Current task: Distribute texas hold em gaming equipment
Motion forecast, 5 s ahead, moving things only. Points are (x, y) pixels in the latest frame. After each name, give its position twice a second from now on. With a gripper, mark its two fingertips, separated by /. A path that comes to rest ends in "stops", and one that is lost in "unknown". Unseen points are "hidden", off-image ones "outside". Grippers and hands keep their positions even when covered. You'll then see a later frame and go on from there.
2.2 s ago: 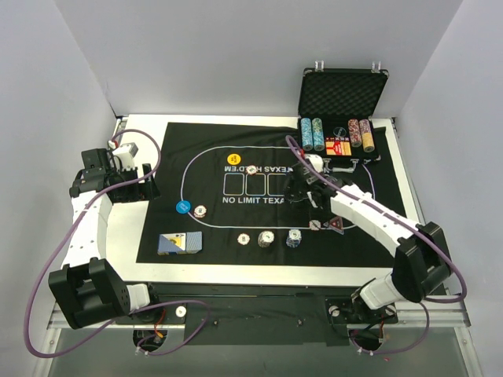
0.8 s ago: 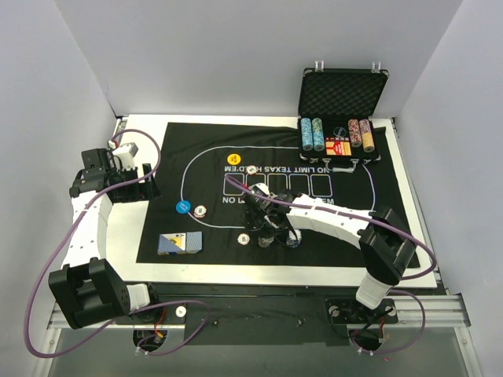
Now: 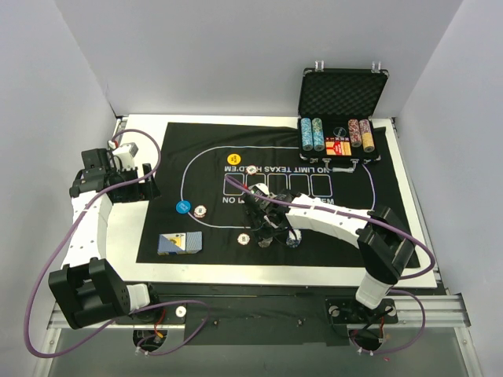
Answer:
grey-white poker chip stack: (267, 237) (249, 220) (223, 215) (213, 221) stops
right gripper: (264, 242)/(267, 231) (246, 224)/(251, 214) (219, 219)/(226, 210) (207, 224)/(218, 215) (220, 222)/(230, 208) (241, 222)/(245, 206) (252, 231)/(255, 216) (262, 242)/(265, 229) (263, 243)/(266, 232) (261, 239)/(265, 226) (261, 240)/(265, 227)

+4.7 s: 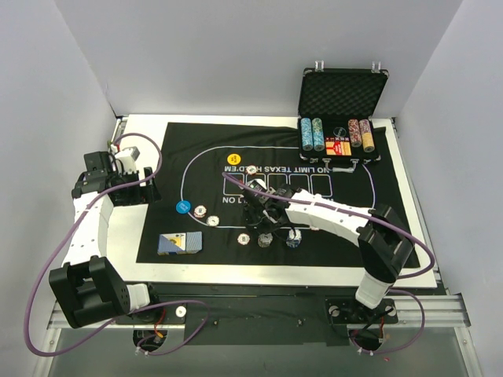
grey-white poker chip stack: (265, 239) (265, 239) (265, 235) (265, 224) (265, 213) (265, 198) (265, 183) (266, 170) stops
right gripper: (260, 237)/(264, 223) (262, 241)/(266, 229) (263, 239)/(267, 229) (262, 229)/(267, 219) (262, 218)/(267, 208) (261, 200)/(269, 194) (260, 183)/(271, 179) (260, 169)/(274, 169) (259, 205)/(269, 197) (258, 238)/(262, 223) (261, 244)/(264, 230)

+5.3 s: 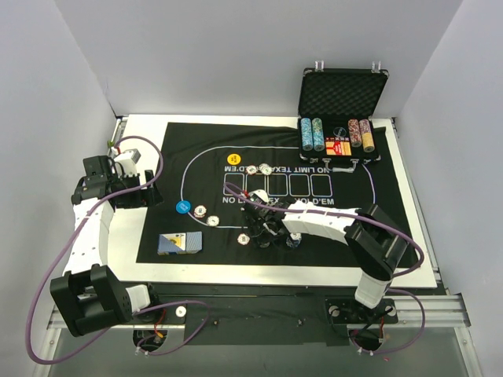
grey-white poker chip stack: (264, 240) (264, 236) (290, 209) (318, 201) (322, 206) (323, 207) (323, 207) hidden hidden hidden hidden
right gripper: (263, 246)/(266, 235) (263, 241)/(266, 230) (286, 213)/(294, 204) (313, 203)/(323, 197) (316, 208)/(328, 203) (308, 206)/(320, 198) (291, 213)/(300, 200) (287, 238)/(296, 225) (287, 239)/(296, 226) (290, 240)/(297, 229) (291, 240)/(297, 230)

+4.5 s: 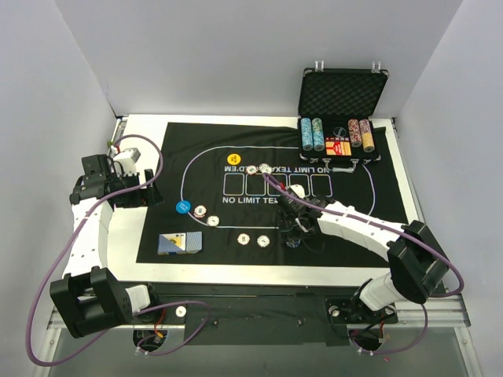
blue-white poker chip stack: (295, 236) (295, 236) (291, 228) (264, 215) (223, 208) (216, 200) (215, 205) stops
right gripper: (290, 240)/(297, 229) (291, 240)/(297, 230) (288, 233)/(294, 223) (260, 219)/(266, 210) (220, 212)/(227, 203) (212, 204)/(220, 196) (211, 209)/(220, 200) (216, 205)/(228, 193) (255, 207)/(262, 192) (279, 235)/(287, 220) (286, 238)/(294, 225)

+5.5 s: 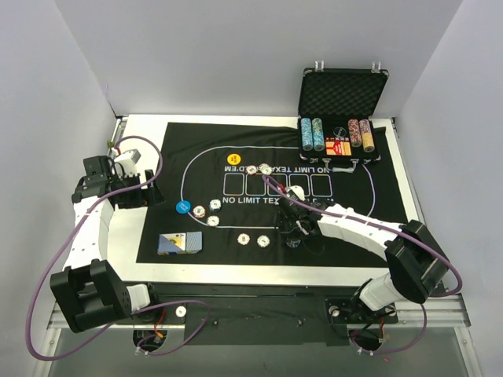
blue-white poker chip stack: (294, 238) (294, 238) (294, 238) (293, 235) (286, 216) (266, 181) (271, 168) (283, 164) stops
right gripper: (289, 243)/(297, 230) (290, 243)/(296, 233) (291, 243)/(296, 233) (290, 241)/(296, 230) (282, 220)/(289, 211) (260, 182)/(271, 178) (265, 170)/(277, 167) (277, 165)/(289, 163) (275, 165)/(289, 164) (275, 173)/(290, 171) (285, 224)/(295, 213)

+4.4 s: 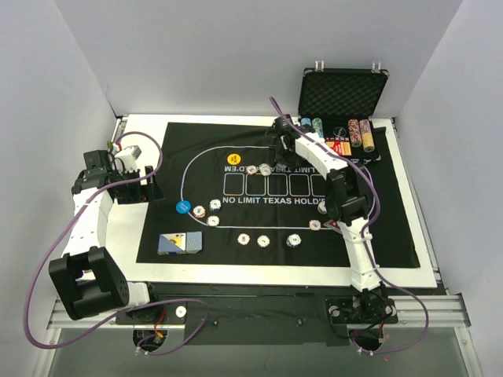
blue-white poker chip stack: (293, 240) (293, 240) (293, 240) (293, 240) (293, 240) (301, 238) (315, 238) (326, 239) stops
left gripper: (163, 197)/(152, 168) (162, 198)/(151, 168) (162, 198)/(151, 168) (162, 198)/(151, 168) (162, 198)/(151, 168) (162, 200)/(152, 169) (162, 202)/(153, 172) (161, 209)/(155, 179) (156, 237)/(162, 213) (158, 255)/(173, 236) (164, 257)/(177, 237)
right gripper: (273, 166)/(289, 165) (284, 217)/(294, 207) (290, 242)/(298, 229) (289, 245)/(296, 233) (290, 245)/(296, 235) (298, 243)/(303, 233) (311, 243)/(317, 233) (321, 241)/(328, 230) (313, 223)/(321, 210) (303, 217)/(312, 203) (298, 215)/(307, 201)

